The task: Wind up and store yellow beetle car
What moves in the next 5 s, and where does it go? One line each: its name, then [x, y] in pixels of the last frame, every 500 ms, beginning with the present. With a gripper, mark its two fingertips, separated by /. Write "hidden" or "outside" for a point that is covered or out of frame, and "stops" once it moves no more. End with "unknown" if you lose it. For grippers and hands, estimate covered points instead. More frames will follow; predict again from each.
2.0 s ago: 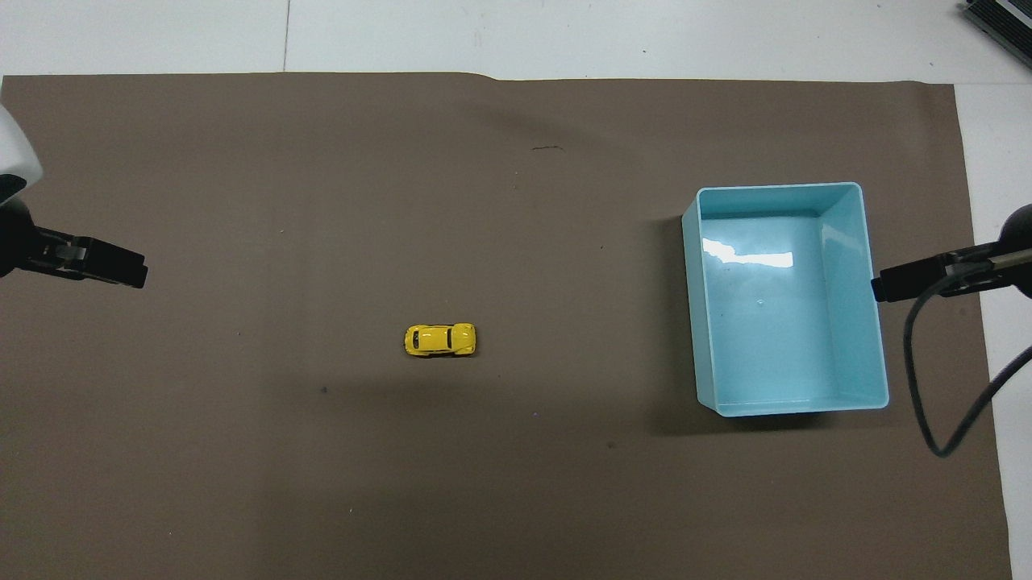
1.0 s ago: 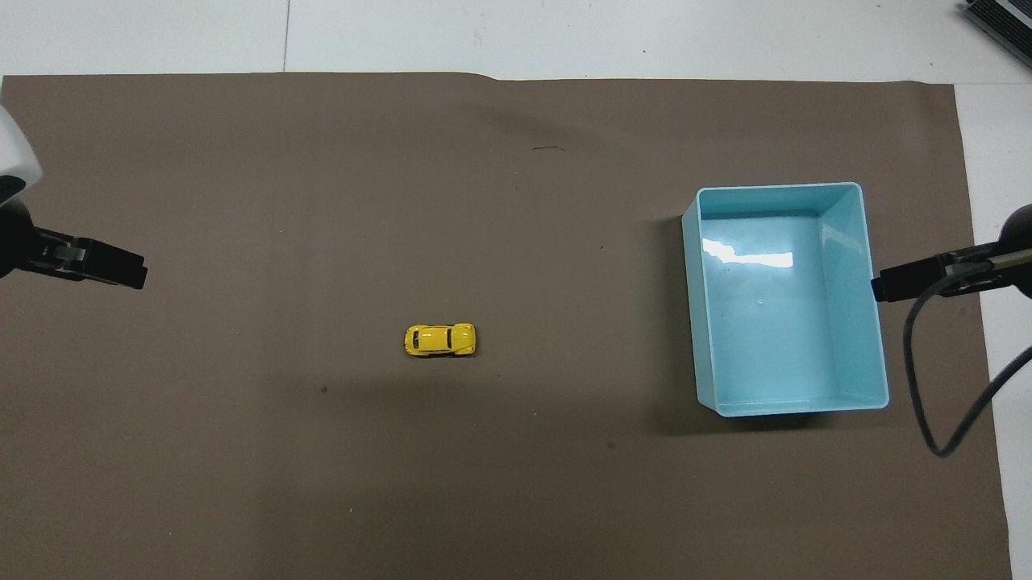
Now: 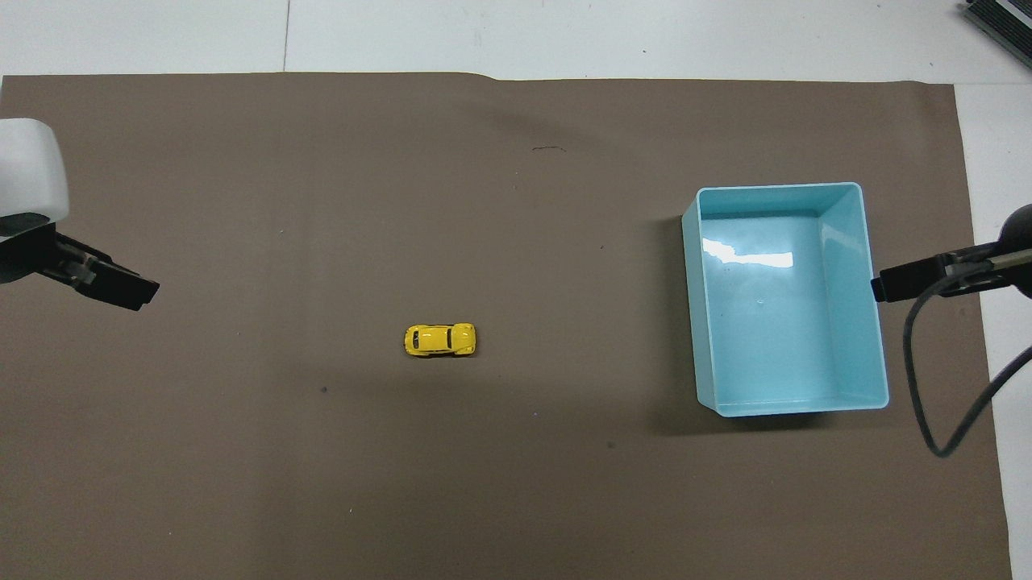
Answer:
robot's left gripper: [148, 291]/[70, 249] [173, 299]/[129, 234] [215, 292]/[197, 216] [266, 284]/[267, 209] [313, 285]/[324, 216] [383, 303]/[394, 241] [419, 354]/[419, 294] [442, 373]/[437, 314] [448, 375]/[442, 318] [450, 364]/[446, 329] [450, 360]/[447, 333]

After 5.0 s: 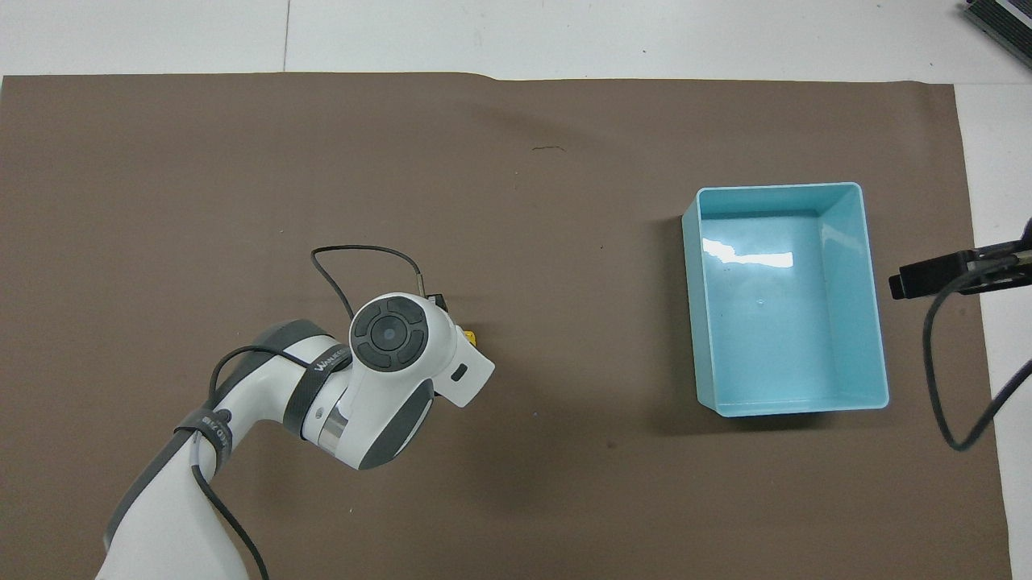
yellow beetle toy car: [442, 340] [431, 337] [395, 326] [348, 316] [322, 311] [370, 324] [595, 351] [650, 361] stops
robot's left gripper: [450, 360]/[447, 333] [429, 352]/[428, 325] [395, 341]/[395, 315] [349, 331]/[349, 304] [325, 327]/[325, 300] [305, 316]/[301, 256] [284, 287]/[243, 233] [224, 249]/[153, 219] [139, 252]/[52, 238] [123, 258]/[29, 254] [123, 260]/[28, 255]
robot's right gripper: [987, 276]/[899, 287] [987, 276]/[899, 287] [983, 276]/[895, 288] [983, 276]/[894, 288] [981, 276]/[893, 288] [981, 276]/[893, 288] [976, 276]/[889, 289] [972, 275]/[885, 291] [942, 273]/[865, 312] [892, 276]/[853, 349] [776, 279]/[766, 357]

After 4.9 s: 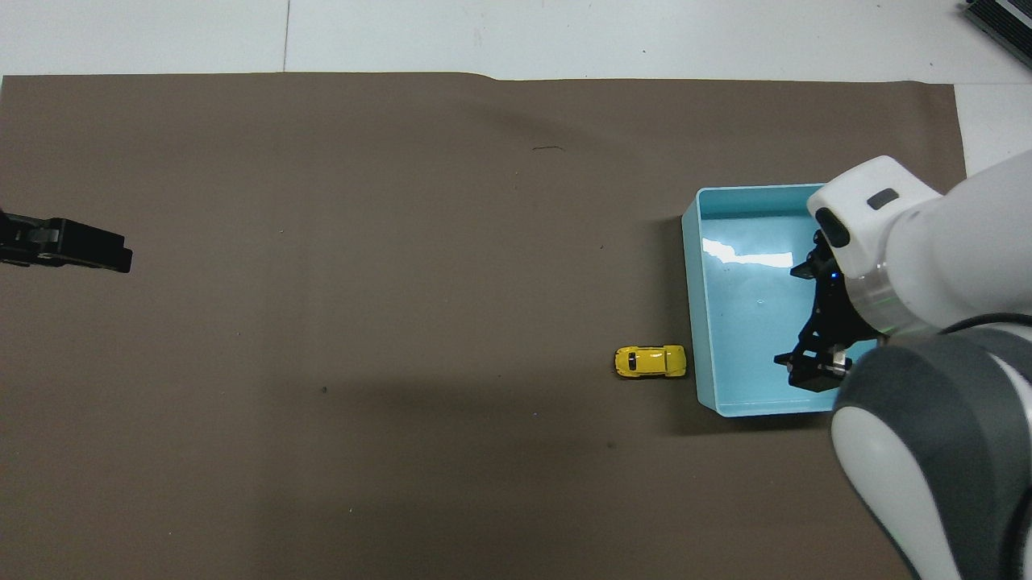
yellow beetle toy car: [650, 361] [650, 361] [650, 361] [650, 361] [650, 361] [651, 359] [651, 357] [647, 337] [672, 307] [721, 284] [771, 282]
robot's right gripper: [802, 278]/[788, 357] [706, 285]/[702, 355] [687, 299]/[687, 364] [664, 317]/[666, 378] [649, 329]/[653, 383] [650, 344]/[653, 370] [651, 341]/[653, 367] [644, 315]/[646, 341] [656, 289]/[658, 318] [728, 268]/[729, 298] [773, 265]/[775, 295]

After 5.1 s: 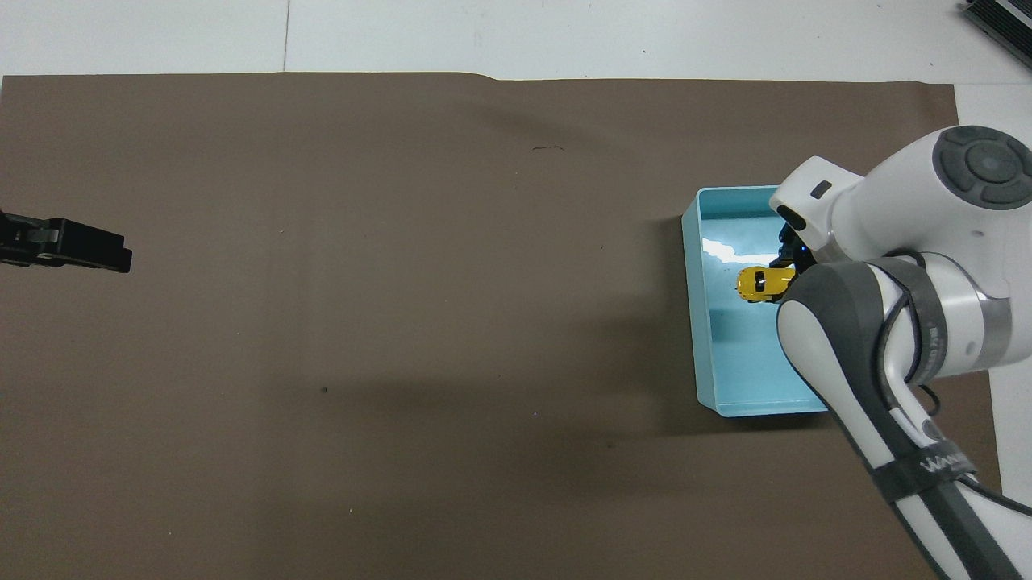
yellow beetle toy car: [774, 284] [773, 298] [776, 306] [768, 313] stops
robot's right gripper: [776, 267]/[779, 297] [778, 285]/[780, 314] [782, 291]/[784, 319] [771, 300]/[773, 326] [765, 302]/[768, 330] [770, 283]/[775, 340] [794, 253]/[797, 316] [838, 222]/[816, 289] [879, 230]/[816, 275] [899, 243]/[819, 263] [900, 252]/[819, 262]

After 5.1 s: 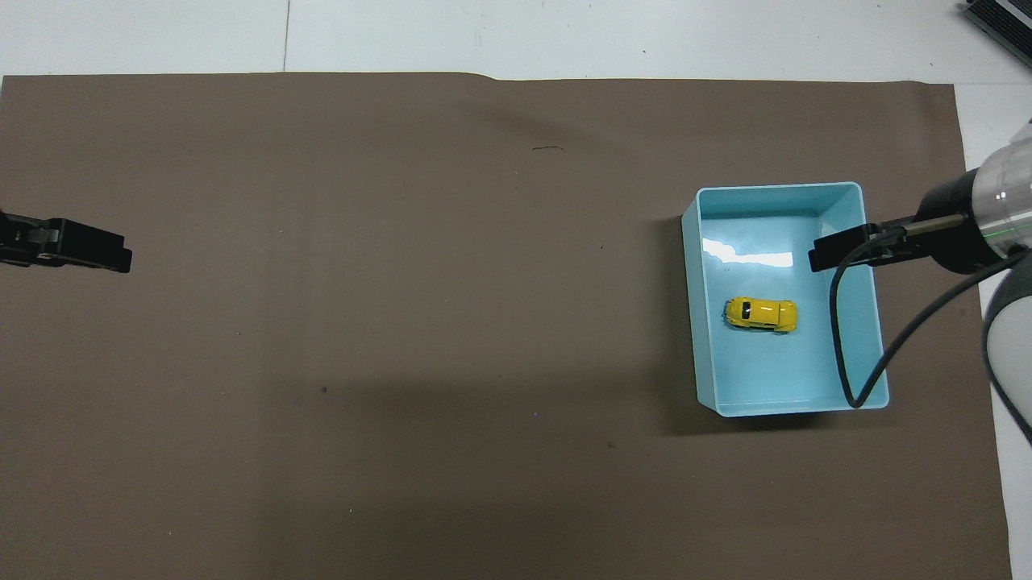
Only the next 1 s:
robot's right gripper: [903, 253]/[821, 263] [918, 261]/[833, 267] [928, 261]/[843, 265]

